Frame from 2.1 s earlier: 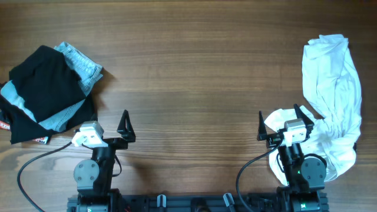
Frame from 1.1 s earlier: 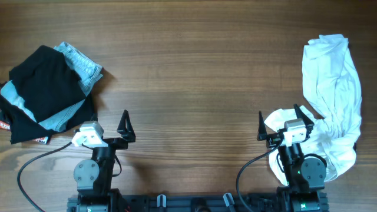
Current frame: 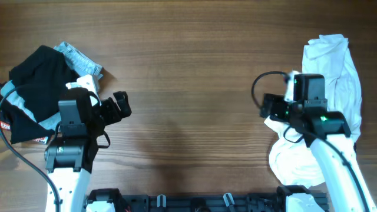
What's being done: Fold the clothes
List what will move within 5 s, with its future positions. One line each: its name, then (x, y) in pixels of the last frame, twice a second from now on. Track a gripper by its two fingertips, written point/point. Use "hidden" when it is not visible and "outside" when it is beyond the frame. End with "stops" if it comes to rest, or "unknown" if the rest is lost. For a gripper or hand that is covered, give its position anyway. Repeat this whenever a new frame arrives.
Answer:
white t-shirt: (324, 118) (324, 118) (297, 104) (269, 90) (247, 77) (231, 69) (216, 67) (208, 73) (200, 80) (193, 81) (192, 82)
robot's left gripper: (96, 104)/(125, 95) (96, 106)/(125, 96) (97, 94)/(125, 85) (117, 77)/(143, 72) (186, 99)/(187, 99) (148, 75)/(170, 65) (202, 82)/(212, 80) (154, 126)/(179, 117) (153, 98)/(169, 94) (119, 119)/(126, 116) (155, 101)/(171, 96)
robot's right gripper: (263, 101)/(292, 105) (281, 120)/(299, 130) (201, 59)/(207, 56) (255, 83)/(281, 91) (272, 90)/(299, 102) (272, 90)/(299, 100) (272, 91)/(299, 101) (271, 92)/(299, 103) (271, 94)/(298, 105) stops

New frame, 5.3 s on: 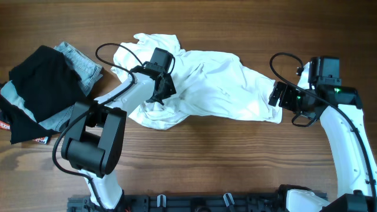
white t-shirt: (191, 82) (192, 71) (192, 65) (208, 60) (210, 57) (207, 53) (208, 52) (209, 52) (211, 54) (212, 56) (213, 58)
robot's left gripper: (162, 94)/(166, 93) (145, 56)/(163, 49) (143, 81)/(162, 74) stops
robot's right gripper: (271, 96)/(298, 107) (271, 96)/(298, 106) (208, 115)/(230, 113) (239, 95)/(239, 95) (259, 85)/(275, 89) (242, 101)/(242, 101) (292, 78)/(309, 87) (277, 74)/(293, 80) (289, 82)/(290, 83) (287, 87)/(300, 94) (283, 96)/(283, 97)

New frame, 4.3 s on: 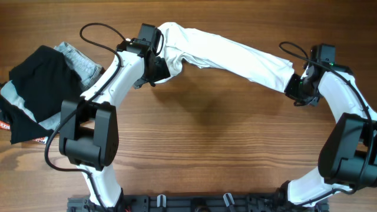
white t-shirt: (212, 55) (213, 58) (213, 63) (214, 65) (214, 65) (214, 65) (224, 68) (232, 76) (228, 79) (218, 79) (218, 85)
robot's left gripper: (142, 82)/(163, 75) (142, 82)/(163, 75) (142, 83)/(162, 76) (142, 83)/(162, 76) (142, 83)/(162, 76) (144, 84)/(165, 77) (143, 84)/(166, 77) (166, 87)/(188, 81) (213, 82)/(216, 81) (130, 97)/(130, 97) (144, 126)/(161, 121)
robot's right gripper: (291, 95)/(294, 97) (280, 90)/(290, 95) (280, 94)/(280, 94) (293, 58)/(295, 61) (289, 77)/(296, 83) (292, 77)/(292, 78) (323, 68)/(323, 68) (350, 87)/(350, 87) (344, 90)/(345, 90) (339, 93)/(339, 93) (340, 95)/(340, 95)

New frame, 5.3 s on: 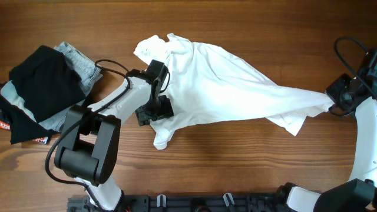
white t-shirt: (218, 88) (218, 88) (209, 88) (202, 90) (203, 82) (206, 71) (209, 60) (205, 79) (201, 81) (201, 77) (201, 76)
robot's left gripper: (149, 123)/(168, 117) (155, 115)/(162, 113) (132, 75)/(132, 75) (77, 60)/(77, 60) (105, 31)/(105, 31) outside (141, 89)/(141, 89) (120, 127)/(120, 127) (113, 119)/(113, 119) (127, 87)/(127, 87) (124, 83)/(134, 77)
robot's right gripper: (339, 96)/(339, 96) (339, 97)/(339, 97) (331, 81)/(331, 81) outside (339, 24)/(340, 24) outside (316, 78)/(316, 78) (326, 120)/(326, 120) (327, 114)/(327, 114) (307, 79)/(307, 79) (301, 68)/(312, 74)

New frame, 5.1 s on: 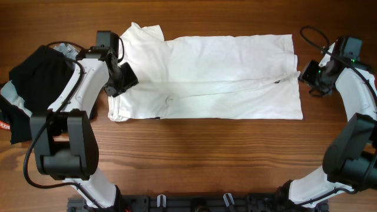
white t-shirt: (201, 76) (212, 80) (226, 85) (227, 86) (224, 88) (221, 90) (219, 92) (218, 92) (223, 102) (219, 102) (219, 102)
robot's left gripper: (123, 90)/(134, 84) (121, 111)/(134, 104) (131, 117)/(148, 109) (143, 125)/(146, 124) (114, 136)/(119, 134) (134, 115)/(146, 110) (135, 95)/(136, 95) (133, 113)/(140, 109) (134, 139)/(137, 138) (124, 80)/(144, 74) (130, 70)/(148, 65)
robot's right gripper: (300, 75)/(312, 82) (298, 111)/(298, 111) (325, 120)/(326, 121) (325, 120)/(327, 121) (323, 119)/(324, 120) (323, 119)/(324, 120) (323, 119)/(324, 120) (322, 118)/(324, 121) (330, 135)/(332, 137) (326, 96)/(347, 118) (337, 125)/(348, 135)

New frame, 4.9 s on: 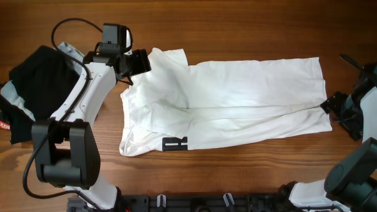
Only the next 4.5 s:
robot's left gripper: (130, 68)/(148, 63) (130, 74)/(148, 69) (130, 75)/(148, 70) (130, 76)/(148, 71) (132, 68)/(151, 63) (148, 52)/(165, 49) (158, 57)/(158, 57) (155, 56)/(155, 56) (154, 58)/(154, 58) (153, 62)/(153, 62)
robot's right gripper: (330, 114)/(351, 134) (319, 101)/(337, 120) (320, 107)/(323, 111) (332, 134)/(342, 146) (320, 97)/(332, 109) (302, 91)/(317, 103) (305, 87)/(317, 96) (308, 53)/(324, 62) (311, 56)/(315, 58) (326, 69)/(326, 69)

